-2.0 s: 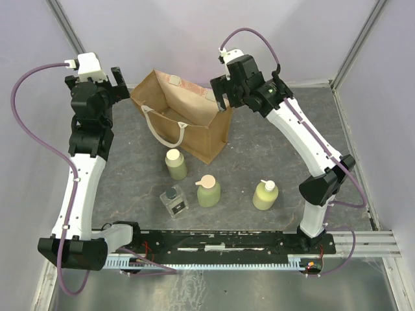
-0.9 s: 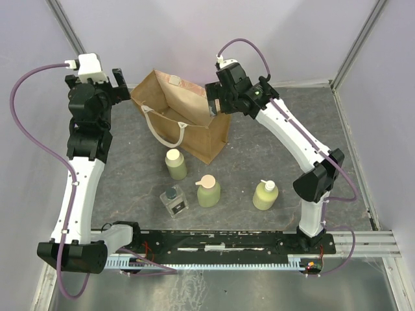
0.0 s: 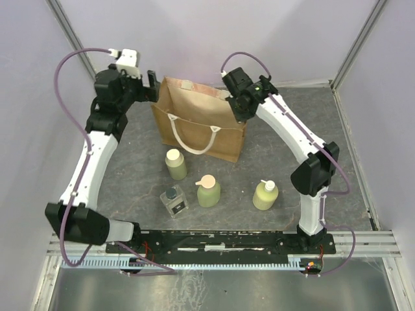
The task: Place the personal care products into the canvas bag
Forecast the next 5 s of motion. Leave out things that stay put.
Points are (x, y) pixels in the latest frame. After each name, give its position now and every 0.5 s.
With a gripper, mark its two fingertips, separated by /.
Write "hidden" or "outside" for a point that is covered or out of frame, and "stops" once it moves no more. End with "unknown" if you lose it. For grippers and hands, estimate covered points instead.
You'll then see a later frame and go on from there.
brown canvas bag: (199, 119) (227, 129) (236, 134) (240, 138) (244, 142) stops
yellow bottle with white pump: (265, 195) (265, 195) (265, 195) (265, 195) (265, 195) (265, 195) (265, 195) (265, 195) (265, 195) (267, 193) (253, 176)
robot's left gripper: (136, 79)/(160, 83) (173, 91)/(194, 100) (187, 100)/(202, 109) (199, 109)/(199, 109) (208, 115)/(208, 115) stops
robot's right gripper: (244, 119)/(244, 119) (276, 130)/(276, 130) (277, 134)/(289, 127) (272, 132)/(297, 125) (270, 182)/(290, 177) (264, 185)/(280, 180) (260, 186)/(271, 182) (262, 190)/(273, 186) (264, 188)/(272, 186) (266, 187)/(274, 184) (255, 169)/(262, 165)

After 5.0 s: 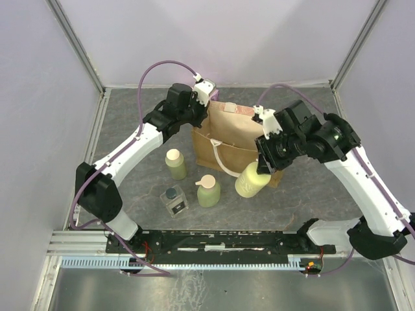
yellow bottle with white pump: (254, 178) (236, 136) (248, 127) (268, 136) (271, 154) (272, 163) (272, 164) (272, 165) (272, 165) hidden (264, 163)
robot's left gripper: (207, 115)/(207, 115) (207, 114)/(207, 114) (207, 114)/(207, 114) (206, 114)/(206, 114) (206, 114)/(206, 114) (206, 114)/(206, 114) (206, 114)/(206, 114) (206, 113)/(206, 113) (199, 109)/(199, 109) stops
robot's right gripper: (257, 171)/(264, 167) (236, 130)/(242, 125) (246, 105)/(254, 99) (265, 128)/(272, 124) (267, 151)/(274, 148) (269, 158)/(277, 155) (266, 157)/(281, 151) (263, 135)/(285, 126) (228, 154)/(243, 134) (204, 187)/(212, 165) (203, 193)/(208, 175)

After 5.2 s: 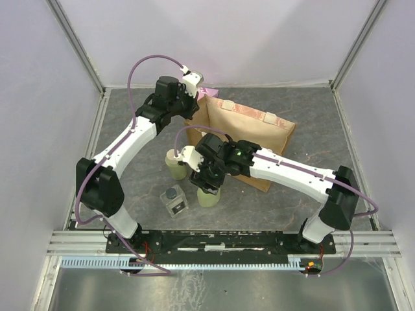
green bottle with peach pump: (208, 192) (209, 190) (219, 170) (245, 126) (249, 134) (245, 144) (243, 152) (243, 154) hidden (241, 154) (241, 154)
robot's left gripper: (198, 107)/(198, 107) (198, 107)/(198, 107) (197, 107)/(197, 107) (196, 108)/(196, 108) (196, 109)/(196, 109) (196, 108)/(196, 108) (196, 108)/(196, 108) (196, 108)/(196, 108) (196, 108)/(196, 108) (182, 95)/(201, 105) (160, 115)/(183, 123)
robot's right gripper: (204, 193)/(208, 178) (205, 192)/(208, 180) (209, 168)/(217, 156) (239, 111)/(251, 103) (235, 103)/(248, 97) (235, 135)/(246, 130) (239, 148)/(249, 142) (239, 150)/(249, 145) (236, 141)/(254, 132) (250, 119)/(273, 108) (266, 116)/(290, 109)

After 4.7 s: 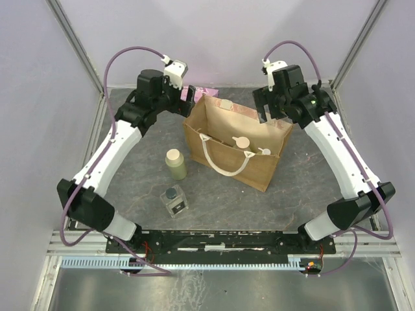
slim green bottle with cream cap: (176, 165) (176, 165) (176, 165) (176, 164) (173, 163) (166, 135) (181, 94) (203, 104) (213, 125) (211, 131) (210, 138)
robot's left gripper: (173, 94)/(194, 103) (160, 133)/(182, 139) (163, 155)/(184, 160) (167, 156)/(181, 159) (167, 154)/(179, 157) (155, 129)/(168, 131) (160, 73)/(175, 77) (190, 87)/(201, 92) (207, 107)/(217, 113) (204, 114)/(214, 121) (206, 123)/(215, 130)
robot's right gripper: (262, 114)/(286, 106) (265, 118)/(288, 111) (266, 120)/(290, 113) (268, 122)/(291, 115) (268, 122)/(291, 115) (268, 122)/(291, 115) (268, 124)/(291, 116) (269, 123)/(291, 116) stops

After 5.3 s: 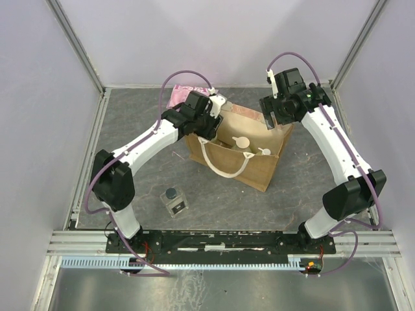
clear square bottle with dark cap: (174, 201) (174, 201) (174, 201) (174, 201) (174, 201) (174, 201) (174, 201) (176, 198) (190, 182) (206, 159) (214, 138)
robot's left gripper: (204, 128)/(214, 135) (200, 120)/(217, 131) (176, 109)/(199, 120) (165, 156)/(185, 169) (169, 170)/(189, 182) (167, 182)/(188, 190) (163, 194)/(186, 200) (168, 195)/(181, 198) (181, 174)/(194, 178) (195, 150)/(206, 155) (210, 115)/(221, 123)

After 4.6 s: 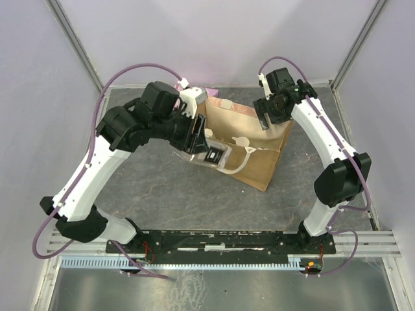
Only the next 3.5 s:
clear square bottle with dark cap: (209, 153) (215, 134) (222, 124) (228, 131) (228, 136) (228, 141) stops
robot's left gripper: (197, 142)/(209, 149) (210, 112)/(221, 120) (217, 111)/(228, 119) (219, 120)/(229, 128) (215, 129)/(225, 137) (221, 134)/(229, 142) (223, 125)/(238, 139) (204, 81)/(225, 90)
robot's right gripper: (266, 127)/(288, 119) (266, 126)/(288, 117) (268, 123)/(290, 115) (270, 123)/(292, 115) (271, 124)/(293, 115) (272, 123)/(295, 115) (273, 122)/(296, 115) (272, 107)/(297, 102)

